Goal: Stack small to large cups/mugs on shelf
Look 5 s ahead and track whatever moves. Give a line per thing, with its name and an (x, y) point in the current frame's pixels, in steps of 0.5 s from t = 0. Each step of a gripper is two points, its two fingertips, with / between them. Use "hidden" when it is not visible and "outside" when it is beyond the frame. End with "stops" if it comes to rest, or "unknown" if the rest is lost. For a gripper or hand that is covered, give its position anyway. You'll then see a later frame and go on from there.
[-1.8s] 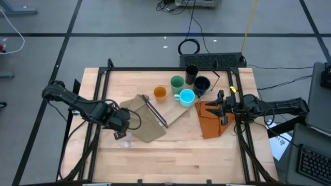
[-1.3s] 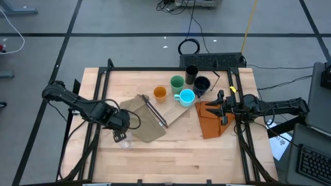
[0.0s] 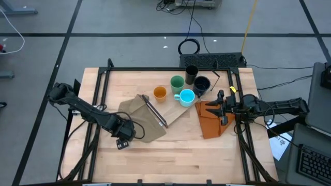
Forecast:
clear plastic cup: (126, 141) (126, 141) (126, 141) (126, 140) (128, 133) (134, 113) (148, 101) (159, 98) (165, 98) (168, 101) (171, 104)
robot's left gripper: (122, 131)/(124, 140) (120, 132)/(122, 139) (120, 136)/(120, 137) (119, 138)/(119, 138) (120, 128)/(120, 128) (130, 105)/(130, 105) (144, 93)/(144, 93) (158, 87)/(158, 87) (165, 92)/(165, 92) (170, 96)/(170, 96) (171, 97)/(171, 97)

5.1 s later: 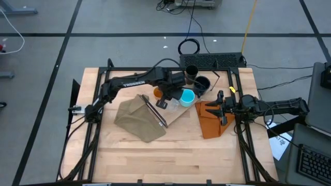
robot's left gripper: (171, 98)/(171, 98) (171, 100)/(171, 100) (170, 102)/(170, 102) (170, 101)/(170, 101) (171, 101)/(170, 102) (172, 101)/(171, 102) (170, 97)/(168, 103) (172, 97)/(169, 104) (170, 96)/(168, 104) (137, 90)/(136, 101) (111, 94)/(110, 105)
robot's right gripper: (205, 109)/(205, 105) (205, 110)/(205, 105) (205, 110)/(205, 106) (205, 110)/(205, 106) (205, 110)/(205, 106) (205, 110)/(205, 106) (205, 110)/(205, 106) (205, 110)/(205, 106) (205, 110)/(205, 105) (207, 107)/(207, 103) (212, 105)/(212, 100)

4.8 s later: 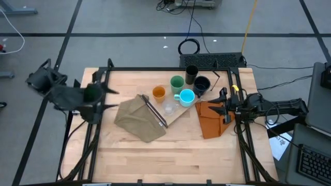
robot's left gripper: (120, 93)/(119, 104) (100, 83)/(100, 92) (76, 66)/(78, 74) (76, 87)/(79, 94) (96, 77)/(100, 84) (107, 75)/(111, 81) (122, 82)/(125, 88) (125, 85)/(128, 91) (128, 89)/(130, 95) (131, 97)/(132, 104) (132, 103)/(132, 110)
robot's right gripper: (208, 107)/(208, 102) (226, 99)/(226, 94) (232, 92)/(233, 88) (233, 90)/(234, 86) (230, 92)/(231, 88) (231, 91)/(232, 87) (231, 91)/(232, 87) (231, 91)/(232, 86) (232, 90)/(232, 86) (229, 91)/(230, 87) (228, 92)/(229, 88)

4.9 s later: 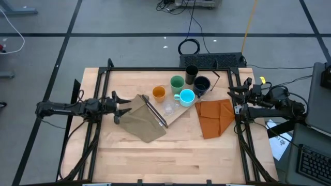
robot's left gripper: (131, 102)/(132, 109) (132, 104)/(133, 111) (132, 103)/(133, 110) (132, 103)/(133, 110) (132, 103)/(133, 110) (132, 103)/(133, 110) (132, 104)/(133, 110) (132, 107)/(132, 114) (130, 105)/(130, 113) (129, 109)/(128, 117) (129, 105)/(129, 113)
robot's right gripper: (228, 92)/(228, 88) (229, 93)/(229, 89) (228, 97)/(229, 92) (215, 105)/(214, 101) (209, 110)/(208, 106) stops

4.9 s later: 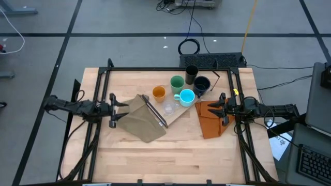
robot's left gripper: (129, 106)/(129, 114) (130, 103)/(130, 110) (130, 103)/(130, 111) (131, 103)/(131, 110) (131, 107)/(131, 107) (131, 109)/(131, 109) stops

